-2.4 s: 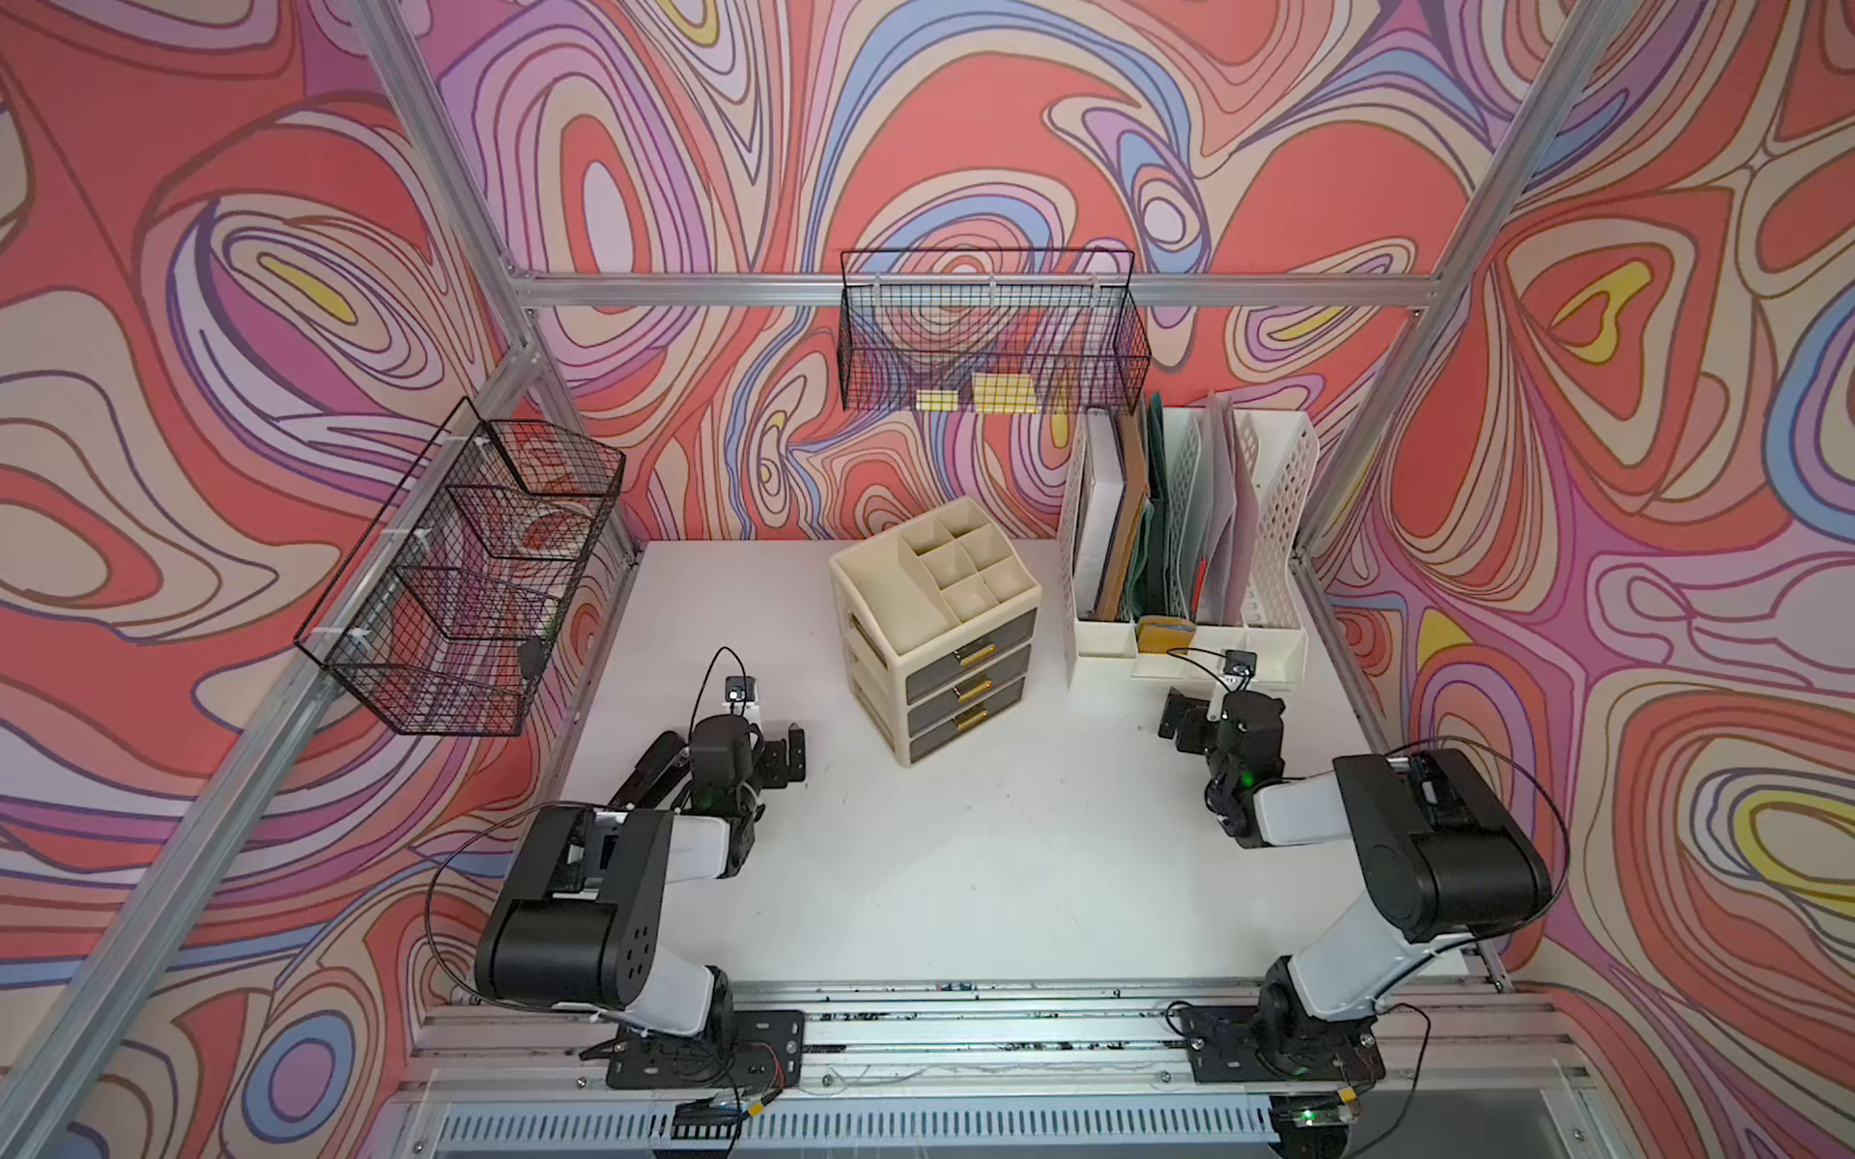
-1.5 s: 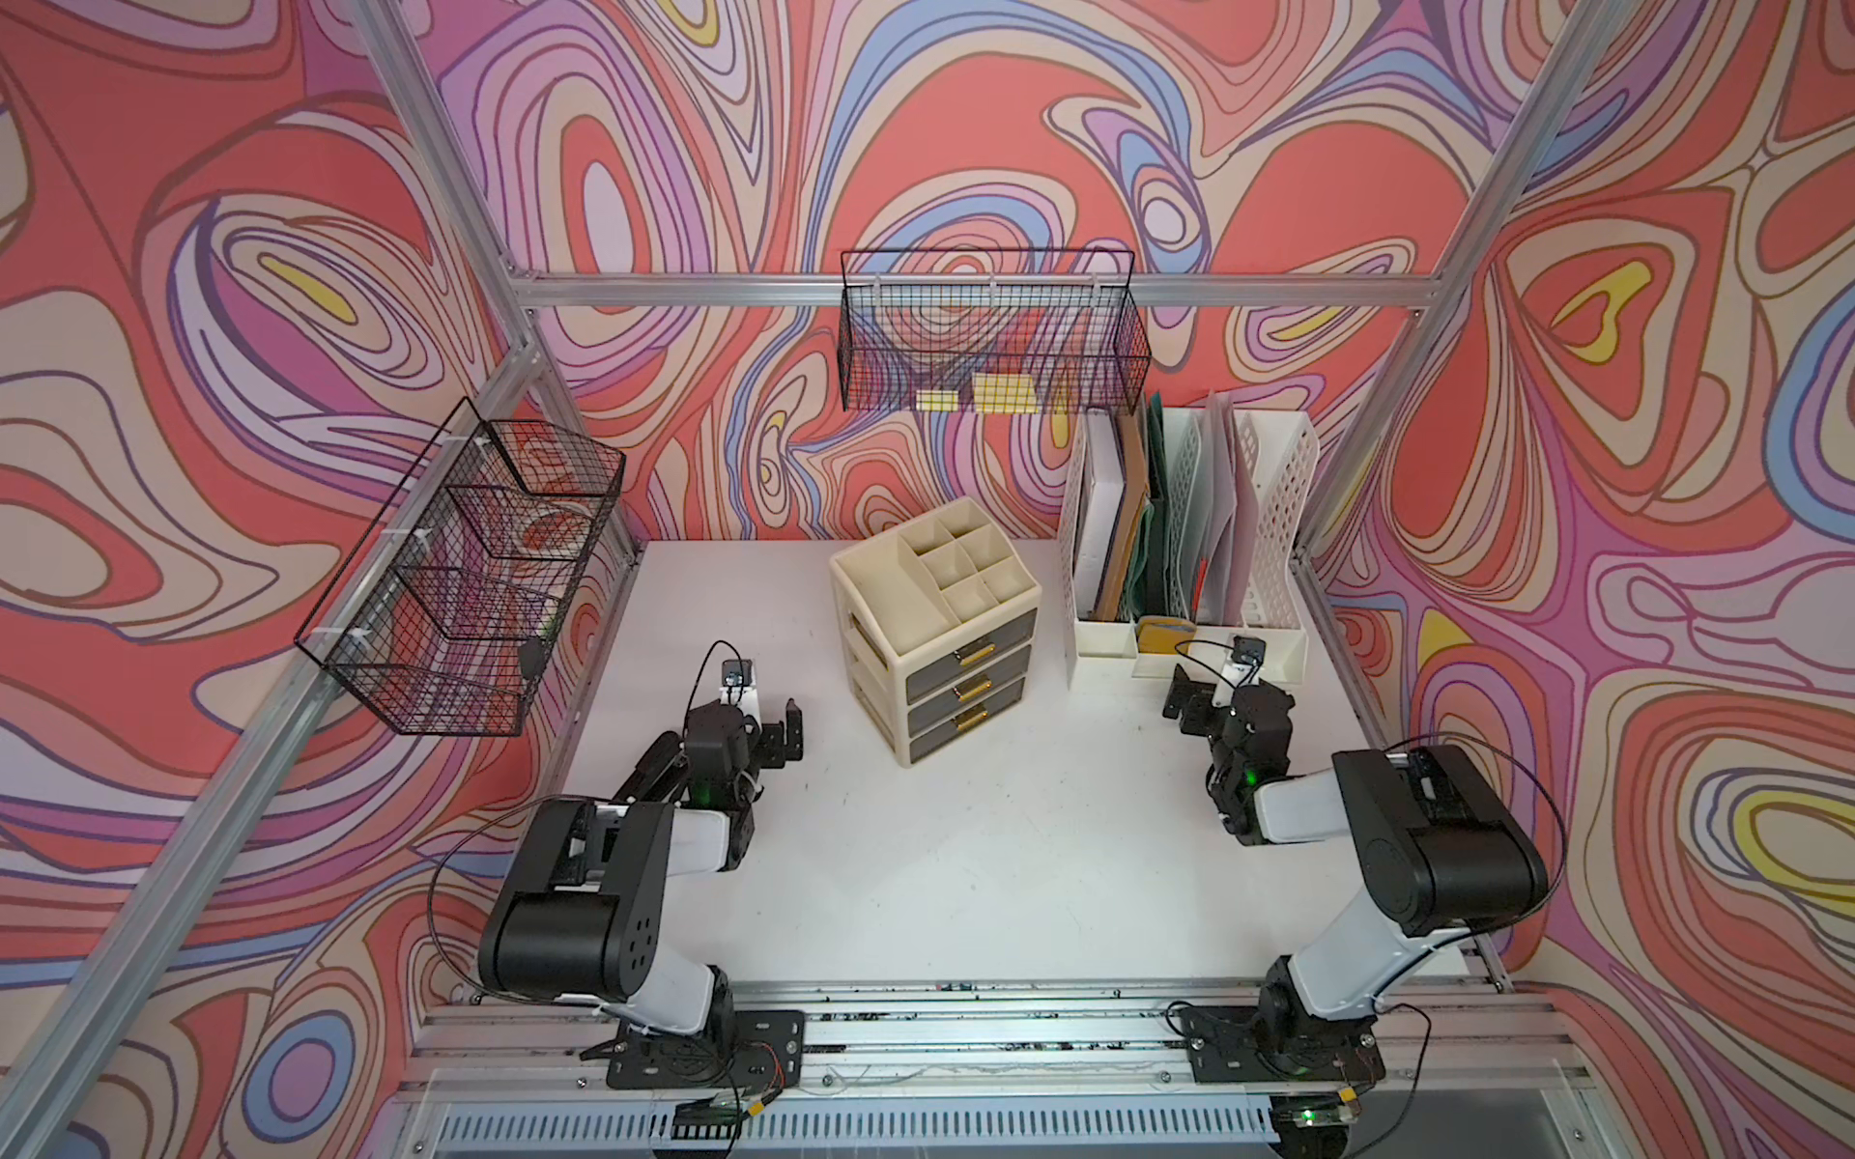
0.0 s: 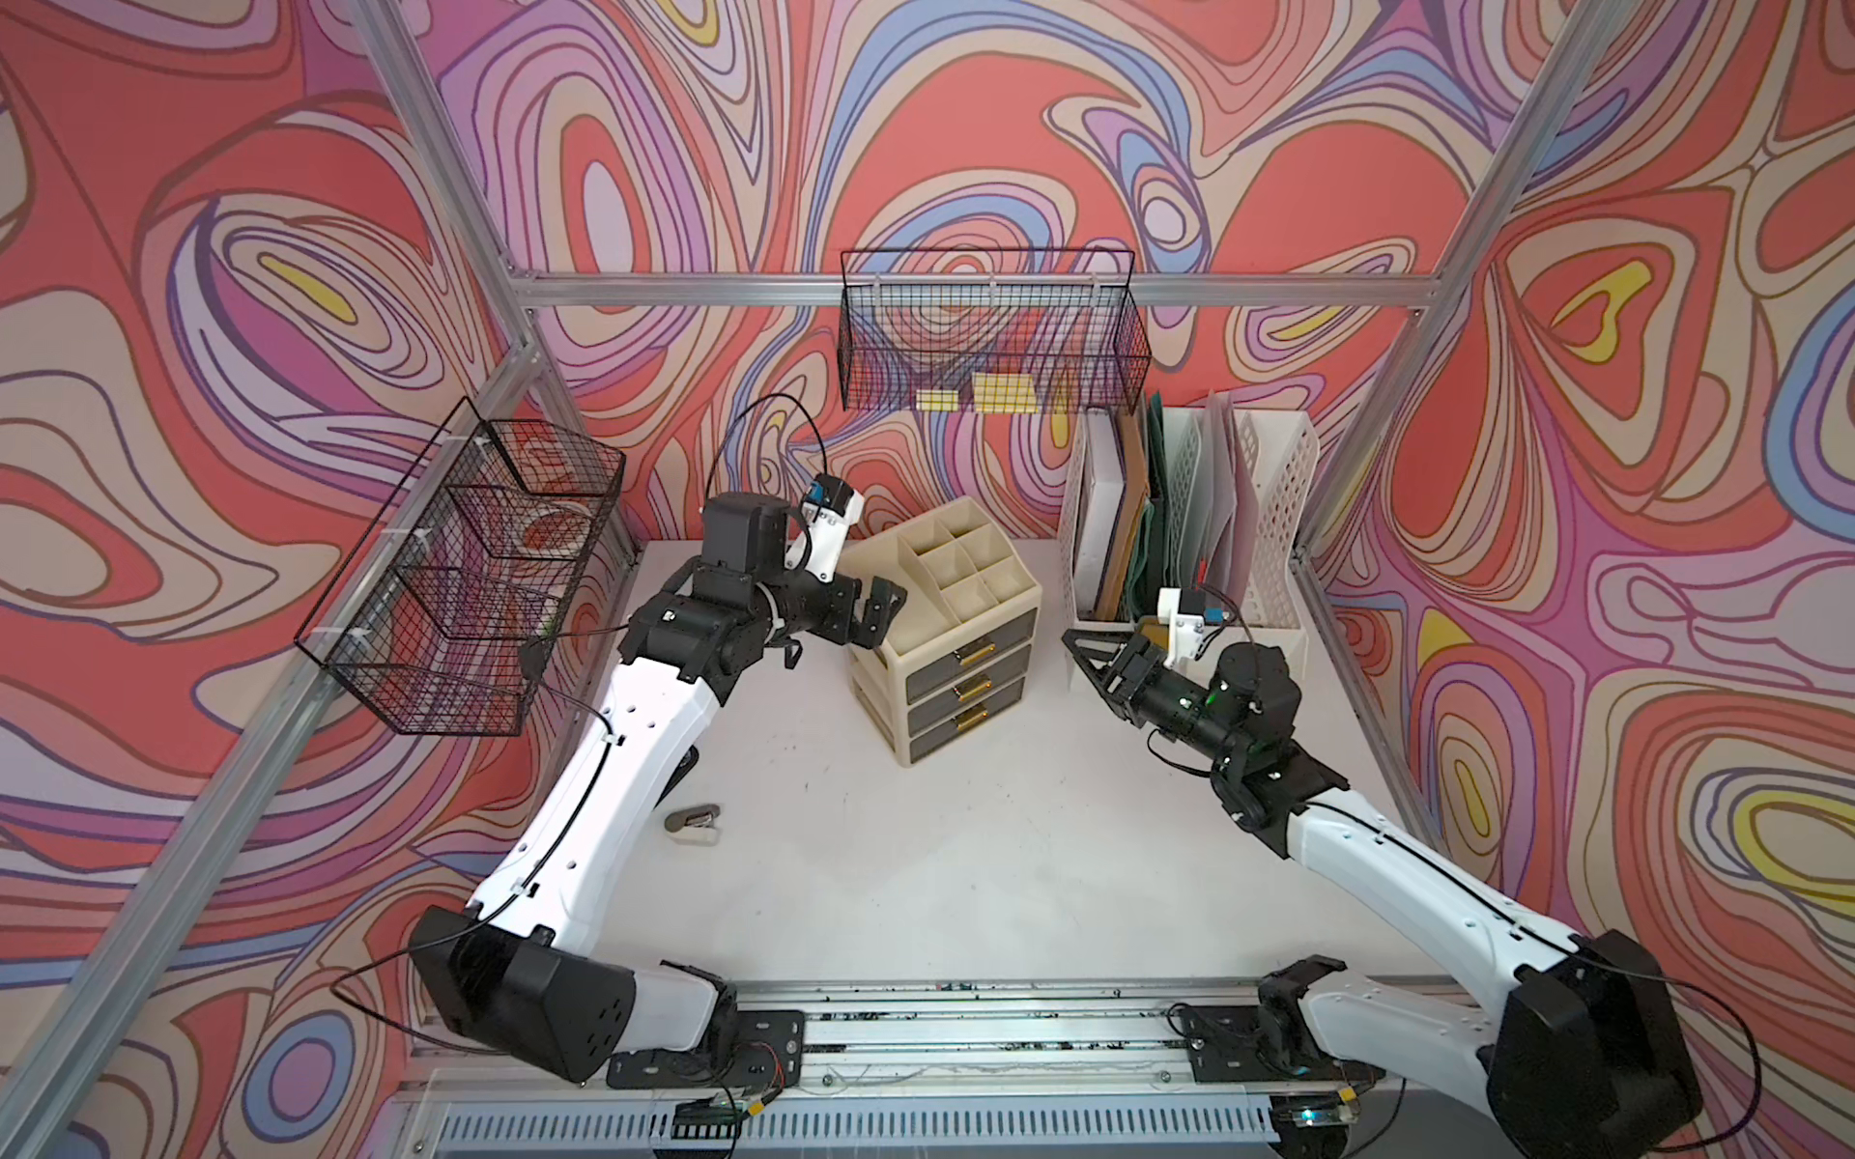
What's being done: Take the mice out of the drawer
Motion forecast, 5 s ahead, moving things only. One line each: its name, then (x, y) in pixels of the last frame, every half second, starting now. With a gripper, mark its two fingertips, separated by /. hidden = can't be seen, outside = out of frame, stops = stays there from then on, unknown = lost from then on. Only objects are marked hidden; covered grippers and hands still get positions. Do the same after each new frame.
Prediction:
translucent gray drawer: (954, 637) (954, 637) (954, 637) (954, 637) (954, 637) (954, 637) (961, 644) (972, 657) (984, 670) (995, 681) (1003, 690)
robot's right gripper: (1066, 633)/(1075, 653) (1004, 654)/(1008, 669) (985, 647)/(987, 660) (976, 648)/(978, 659) (979, 642)/(981, 655) (984, 639)/(985, 650) (989, 644)/(989, 651) (1007, 665)/(1008, 673) (1026, 690)/(1027, 697) (1039, 703)/(1040, 711) (1049, 717)/(1050, 724)

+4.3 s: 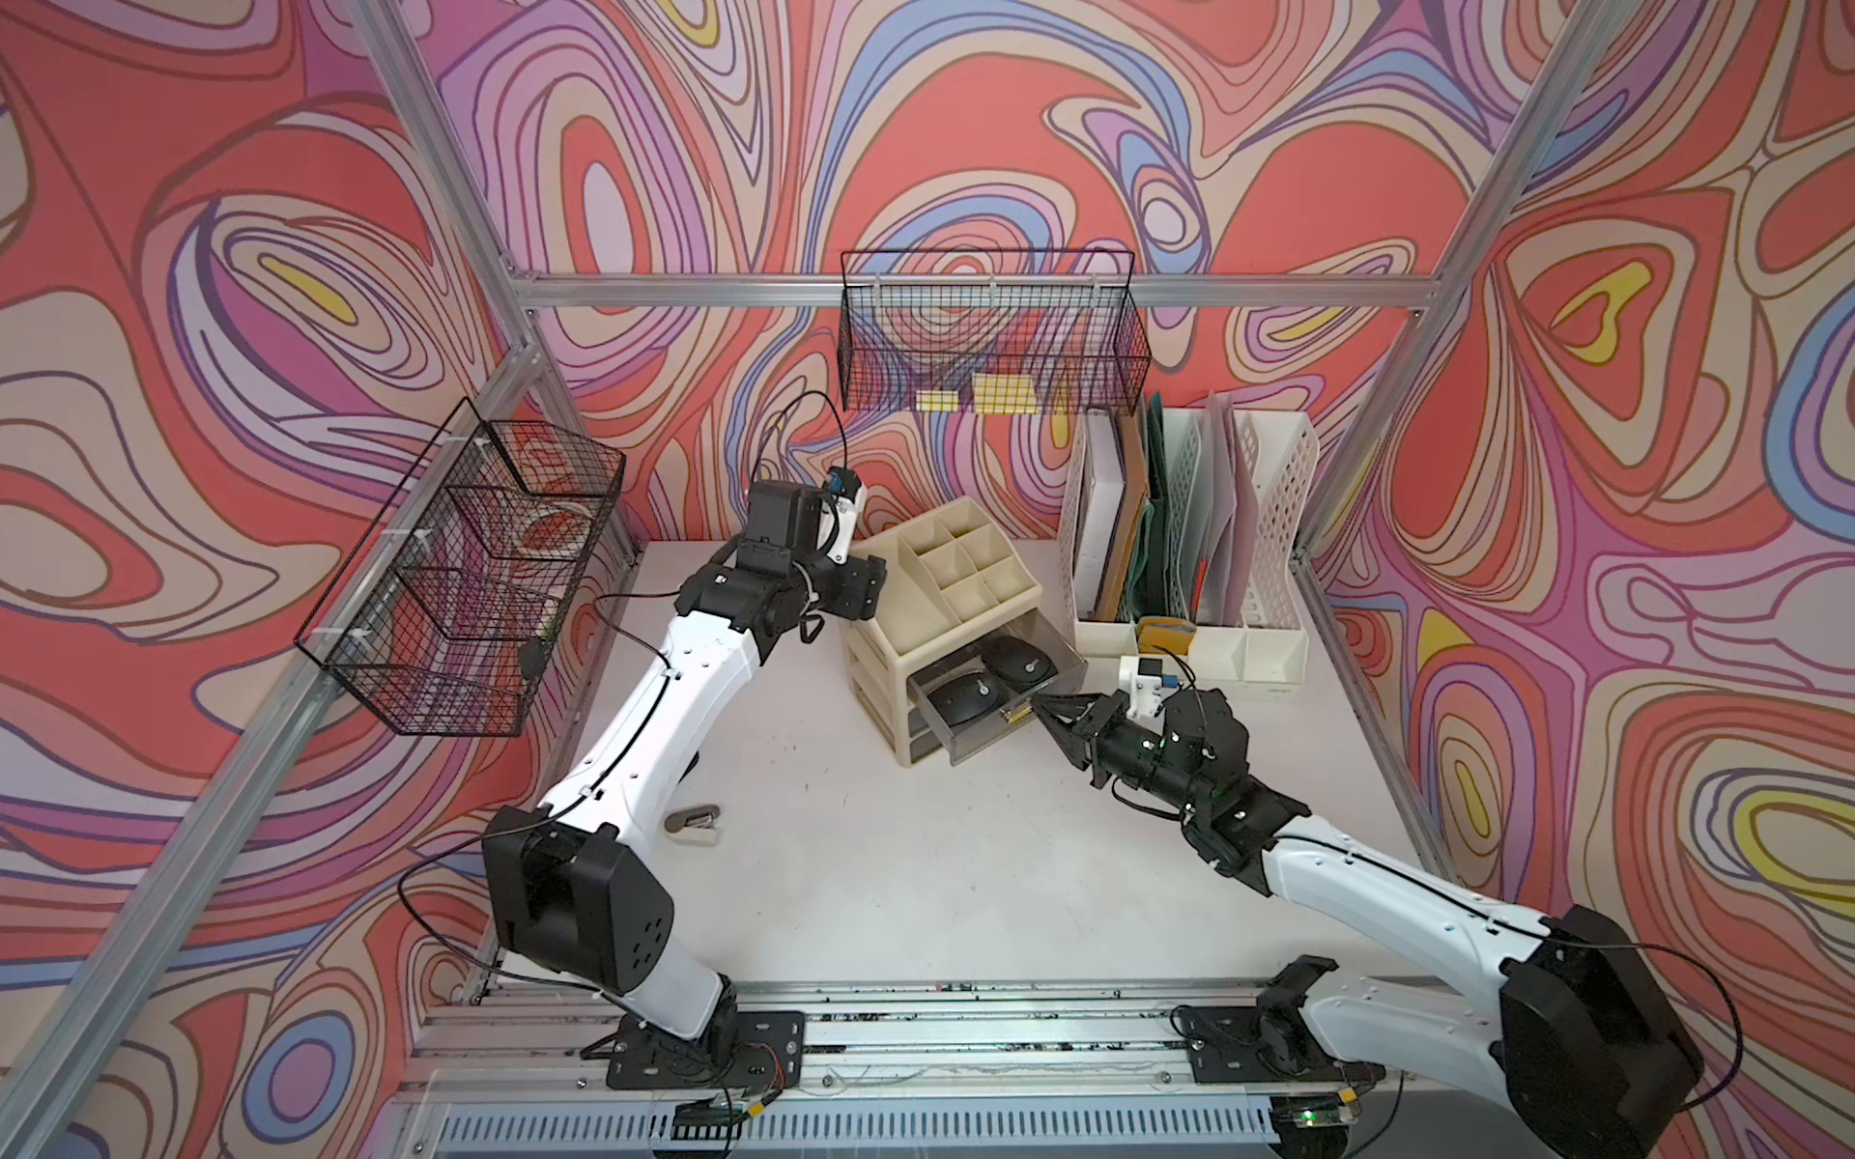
robot's left gripper: (832, 560)/(883, 576) (831, 560)/(883, 575) (835, 561)/(888, 576) (824, 557)/(887, 575) (826, 551)/(903, 580) (949, 639)/(1004, 690) (1004, 668)/(1034, 700) (1002, 680)/(1032, 716) (992, 695)/(1026, 738) stops
robot's right gripper: (1034, 699)/(1035, 707) (1046, 711)/(1047, 718) (1056, 725)/(1057, 732) (1056, 725)/(1062, 744) (1071, 713)/(1103, 744) (1124, 718)/(1177, 707) (1160, 766)/(1213, 739) (1168, 787)/(1220, 758) stops

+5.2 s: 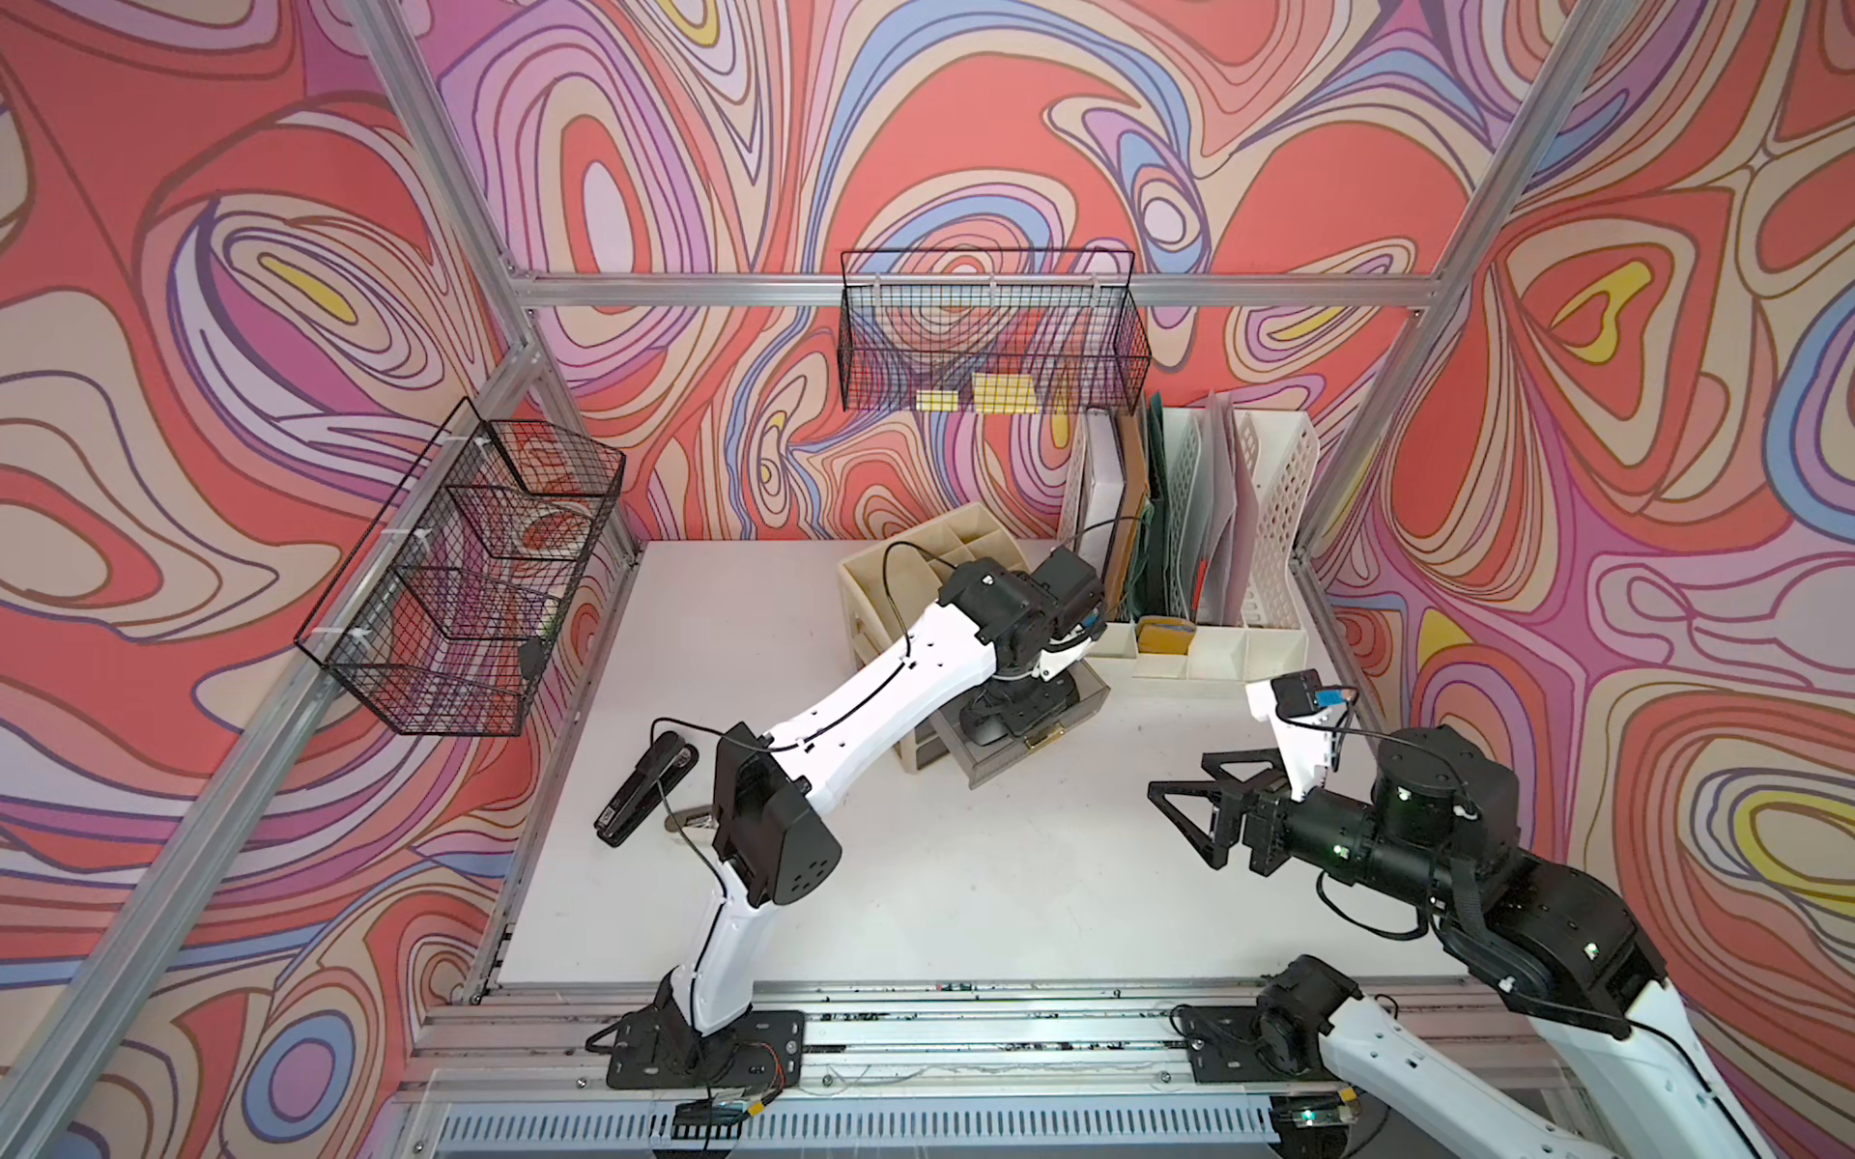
black computer mouse: (985, 716) (977, 710) hidden (829, 898) (841, 916) stops
robot's left gripper: (1000, 688)/(1031, 726) (984, 657)/(1024, 697) (853, 748)/(903, 774) (818, 855)/(869, 867) (829, 881)/(877, 888) (829, 895)/(876, 903) (817, 899)/(864, 903) (794, 892)/(869, 901) (859, 793)/(924, 810) (1002, 703)/(1005, 704) (1062, 671)/(1065, 673)
robot's right gripper: (1150, 789)/(1202, 762) (1136, 780)/(1183, 754) (1123, 809)/(1146, 764) (1117, 834)/(1130, 782) (1113, 844)/(1128, 796) (1111, 846)/(1128, 800) (1107, 844)/(1127, 801) (1112, 841)/(1133, 798) (1124, 808)/(1161, 771) (1161, 788)/(1206, 755) (1217, 798)/(1269, 767)

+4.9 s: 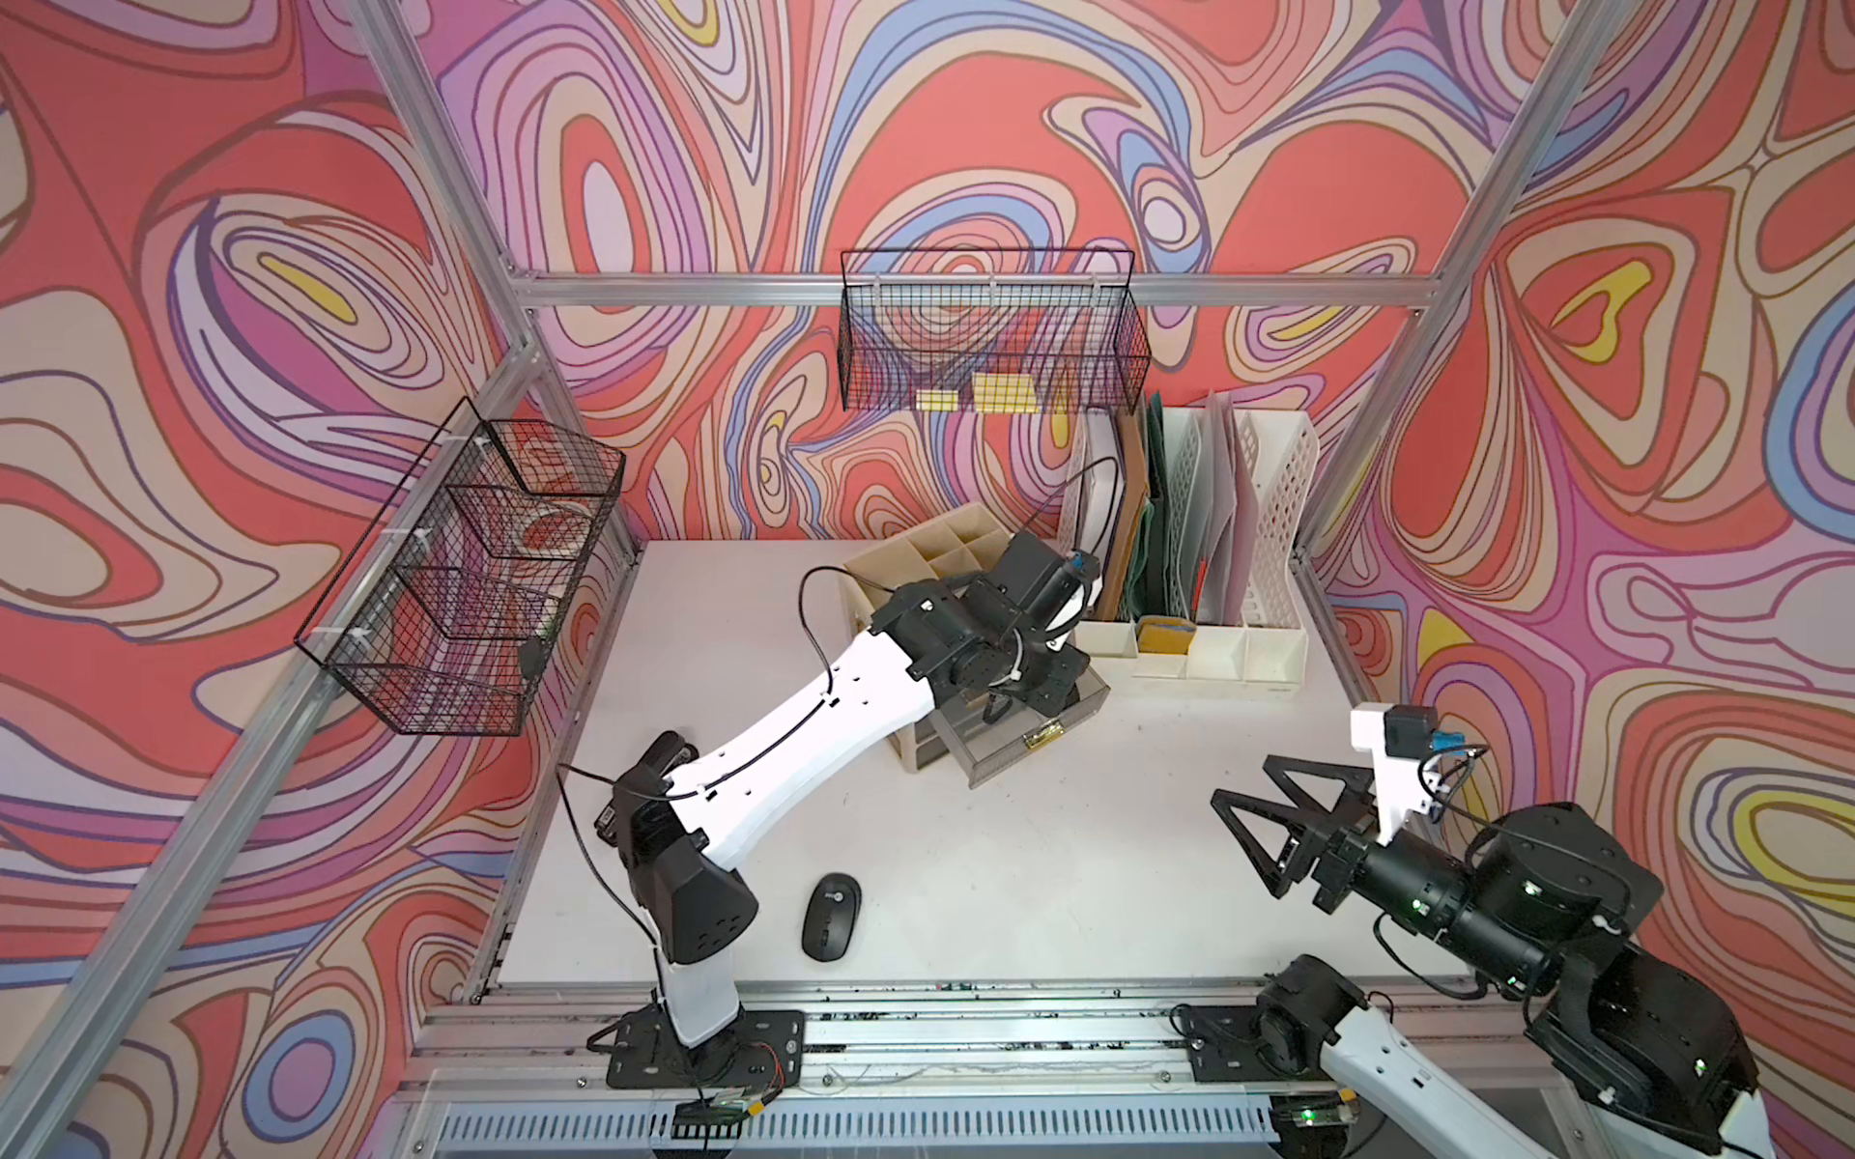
robot's left gripper: (1059, 672)/(1063, 675) (1063, 666)/(1066, 668) (1055, 648)/(1058, 650) (1032, 648)/(1035, 651) (1015, 671)/(1018, 673) (1025, 671)/(1028, 673) (1051, 650)/(1054, 653) (1040, 654)/(1043, 656) (1014, 669)/(1017, 672) (997, 659)/(1038, 709) (1001, 667)/(1043, 726)

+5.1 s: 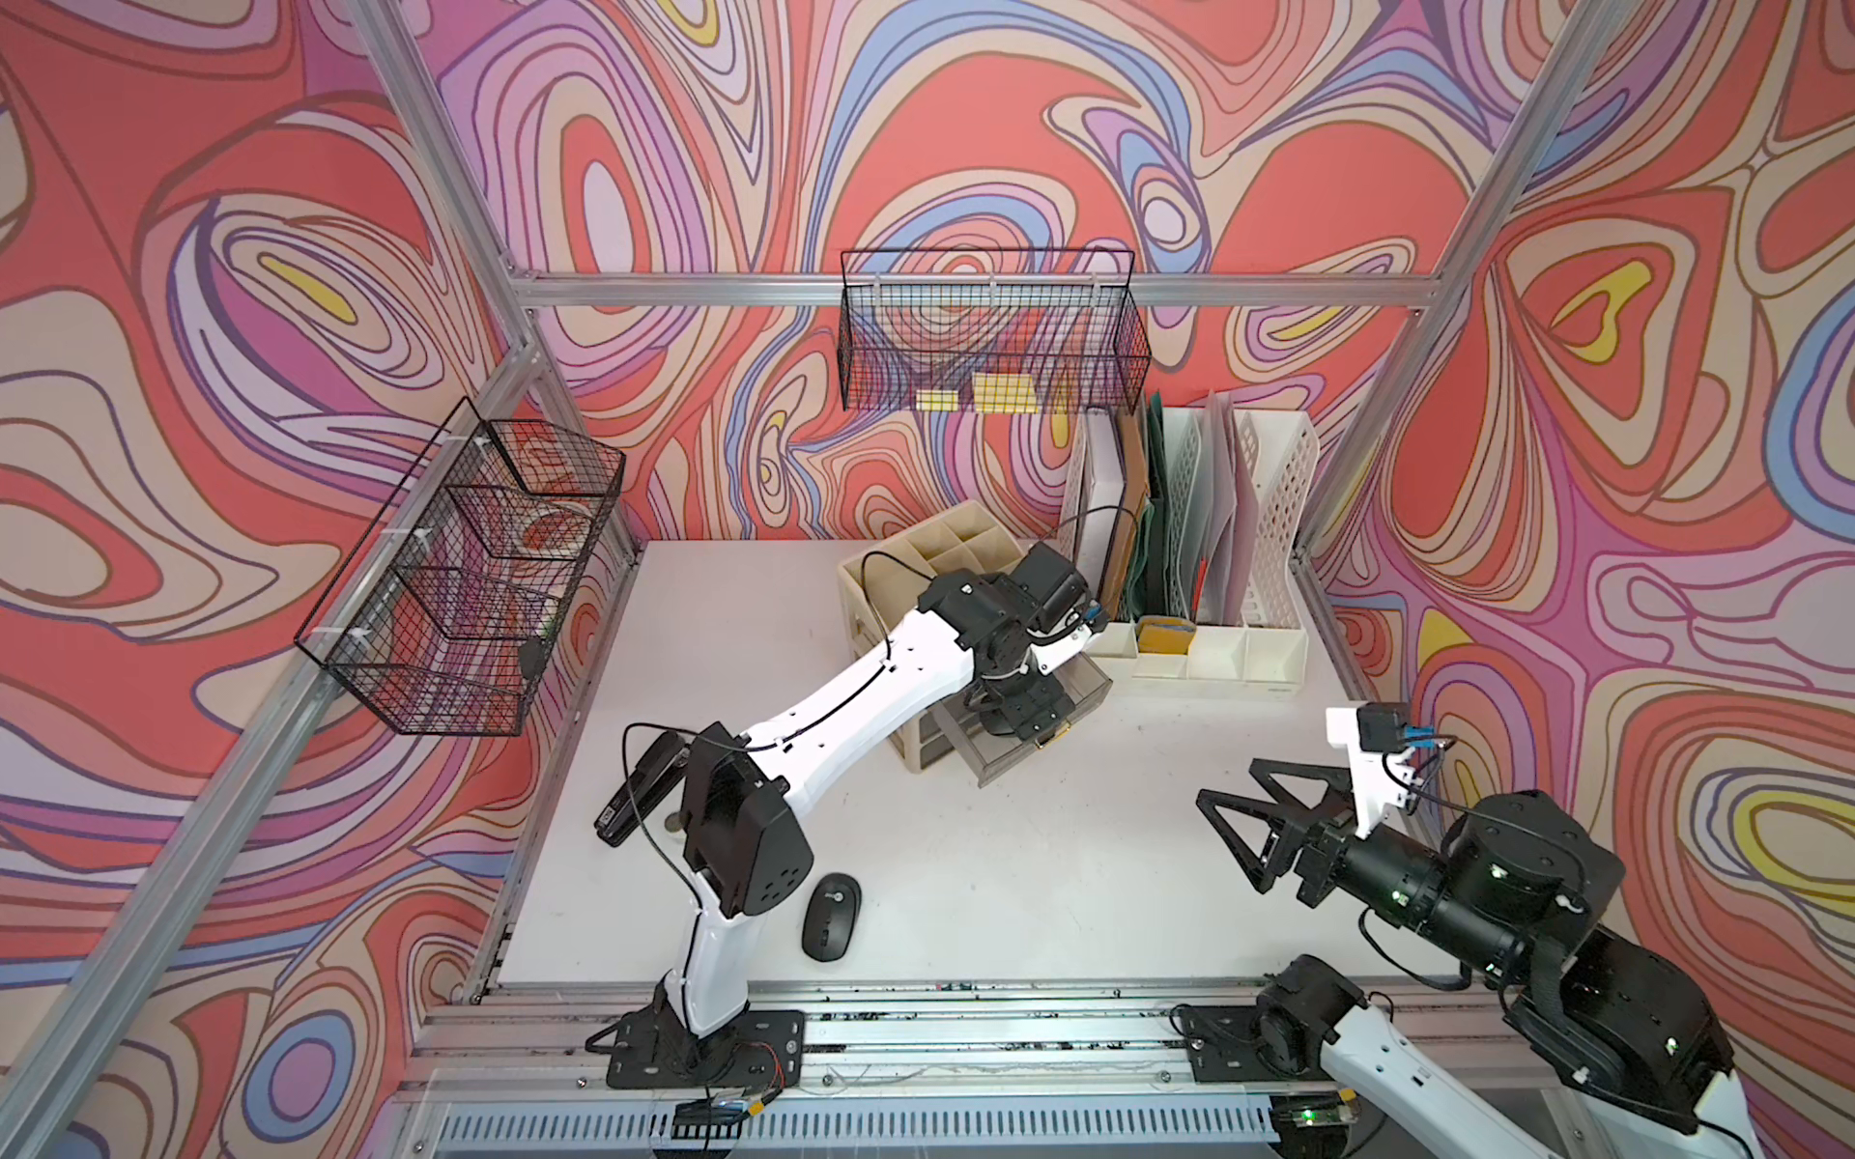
black computer mouse: (1020, 707) (1014, 692) (1011, 691) (1009, 690) (1008, 689) (1006, 685) (987, 695) (940, 744) (923, 807) (906, 870) (890, 913)
robot's left gripper: (1007, 668)/(1048, 723) (1003, 658)/(1043, 695) (999, 655)/(1048, 702) (997, 656)/(1039, 701) (996, 664)/(1033, 704) (996, 672)/(1030, 705) (1001, 648)/(1041, 683) (914, 718)/(967, 739) (861, 846)/(916, 853) (878, 897)/(929, 900) (867, 902)/(915, 905)
robot's right gripper: (1199, 795)/(1251, 767) (1202, 797)/(1253, 768) (1201, 796)/(1252, 768) (1201, 796)/(1252, 768) (1201, 796)/(1252, 768) (1195, 792)/(1246, 765) (1192, 791)/(1243, 764) (1184, 806)/(1227, 771) (1161, 810)/(1202, 775) stops

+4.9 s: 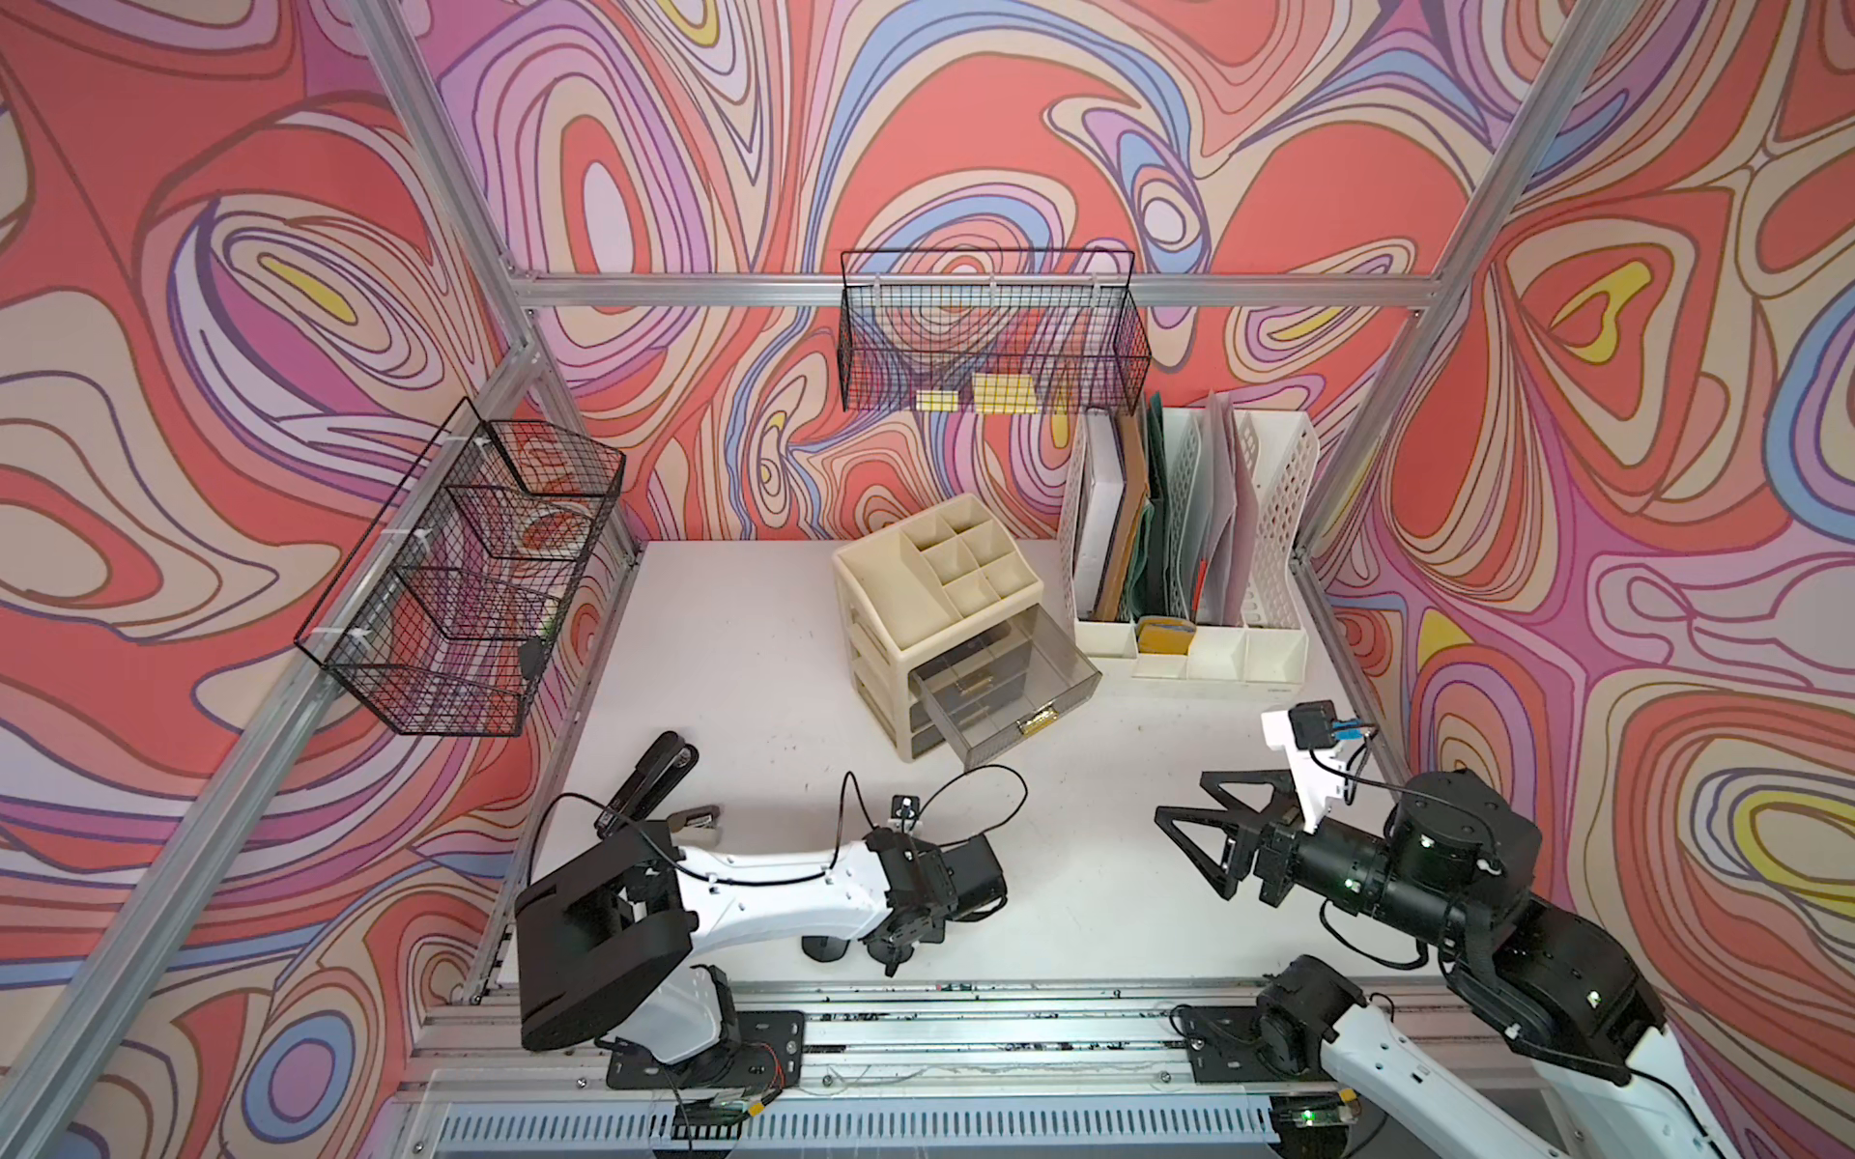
translucent gray drawer: (1003, 687) (1003, 687) (1003, 687) (1003, 687) (1003, 687) (1003, 687) (1003, 687) (1003, 687) (1001, 681) (996, 672) (965, 646)
robot's left gripper: (870, 903)/(919, 906) (854, 894)/(903, 895) (857, 894)/(908, 893) (859, 868)/(939, 873) (887, 700)/(974, 718) (832, 589)/(911, 594) (817, 561)/(883, 554) (844, 554)/(896, 550) stops
robot's right gripper: (1157, 812)/(1201, 780) (1154, 813)/(1198, 782) (1149, 810)/(1193, 782) (1139, 794)/(1184, 769) (1114, 753)/(1160, 749) (1082, 744)/(1116, 748) (1073, 739)/(1091, 744) (1070, 743)/(1078, 745) (1057, 727)/(1059, 727) (1029, 698)/(1031, 699) (993, 662)/(995, 663)

